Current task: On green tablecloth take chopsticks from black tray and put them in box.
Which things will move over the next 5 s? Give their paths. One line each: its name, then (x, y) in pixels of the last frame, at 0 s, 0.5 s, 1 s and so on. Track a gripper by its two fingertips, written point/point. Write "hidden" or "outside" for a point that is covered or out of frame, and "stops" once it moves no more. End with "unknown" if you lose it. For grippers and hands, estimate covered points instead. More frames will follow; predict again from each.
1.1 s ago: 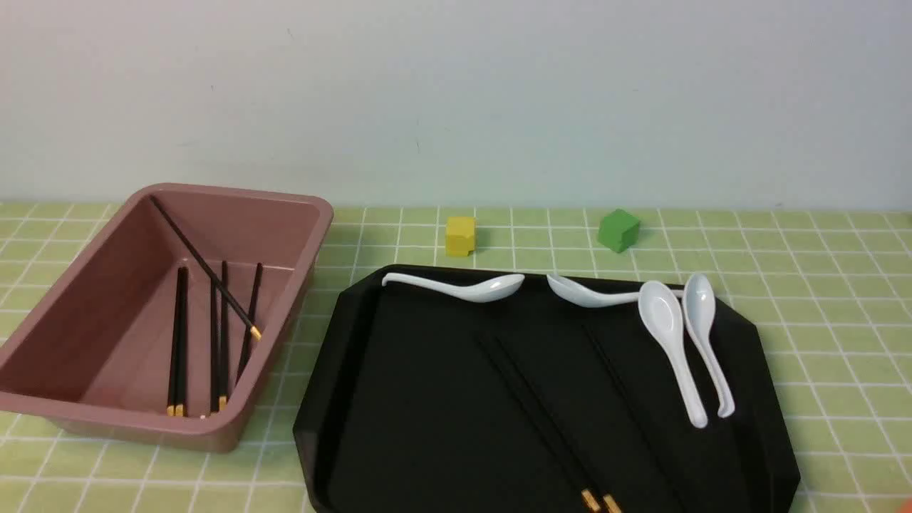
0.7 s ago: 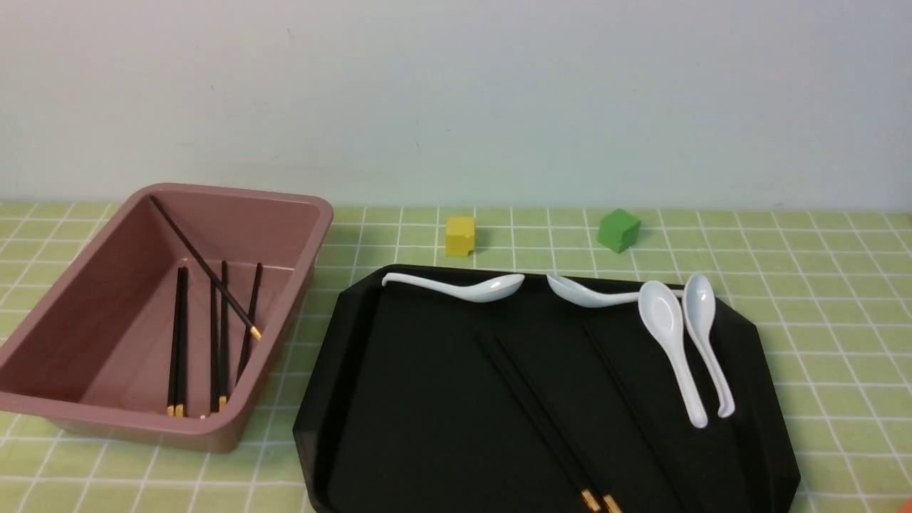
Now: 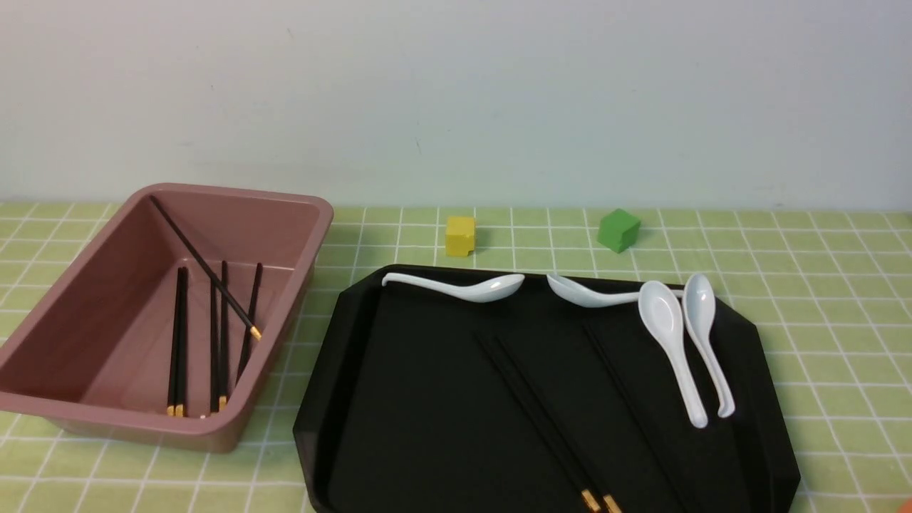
black chopstick with gold end: (536, 423) (536, 423) (536, 423) (536, 423) (536, 423) (536, 423) (536, 423) (541, 423) (527, 376) (365, 228) (227, 215)
black chopstick with gold end: (557, 426) (557, 426) (557, 426) (557, 426) (557, 426) (557, 426) (557, 426) (556, 426) (538, 380) (374, 235) (234, 218)
black chopstick with gold end: (205, 266) (205, 266) (205, 266) (205, 266) (205, 266) (205, 266) (205, 266) (205, 266) (205, 266) (205, 266) (200, 296)
robot's right gripper: outside outside outside outside (911, 369)/outside (647, 412)/(650, 413) (526, 424)/(560, 415) (532, 444)/(576, 432) (549, 450)/(564, 446) (370, 219)/(386, 220) (190, 208)/(204, 208)

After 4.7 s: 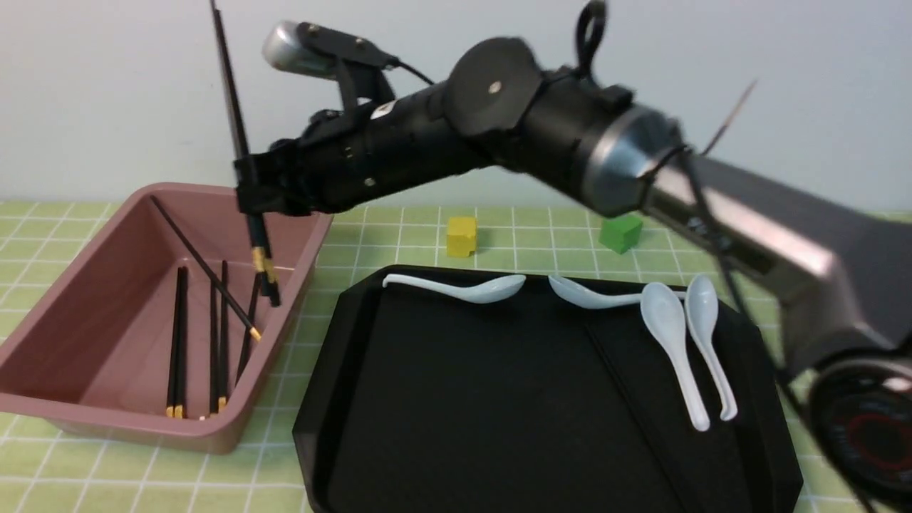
black chopstick with gold end: (237, 135) (218, 284) (212, 343) stops
black chopstick with gold end: (244, 144) (226, 283) (220, 341) stops
black chopstick with gold end: (205, 266) (196, 322) (193, 347) stops
robot's right gripper: (240, 166)/(256, 168) (195, 245)/(220, 240) (235, 163)/(258, 152) outside (826, 402)/(826, 401) (782, 473)/(783, 472) (781, 475)/(783, 474) (838, 494)/(842, 491) outside outside outside

